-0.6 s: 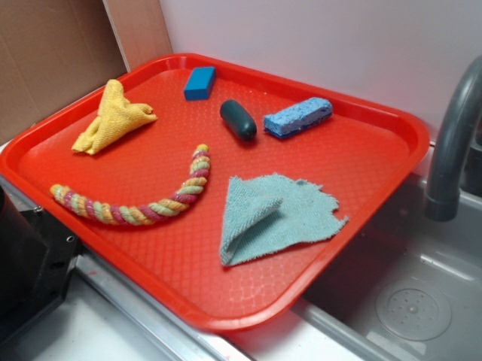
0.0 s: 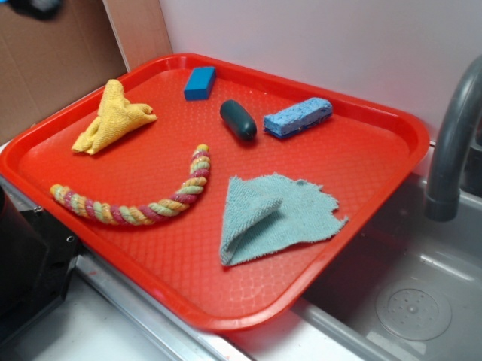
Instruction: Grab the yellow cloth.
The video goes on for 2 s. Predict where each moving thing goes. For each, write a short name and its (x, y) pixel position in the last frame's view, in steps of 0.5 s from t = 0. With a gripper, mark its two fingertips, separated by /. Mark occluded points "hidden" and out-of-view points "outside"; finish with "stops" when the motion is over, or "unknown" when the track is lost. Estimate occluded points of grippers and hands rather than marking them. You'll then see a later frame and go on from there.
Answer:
yellow cloth: (113, 120) (113, 122) (115, 130) (95, 111) (62, 53)
robot's right gripper: (4, 5)/(48, 17) (76, 75)/(130, 75) (116, 127)/(158, 125) (116, 122)/(137, 125) (72, 31)/(88, 35)

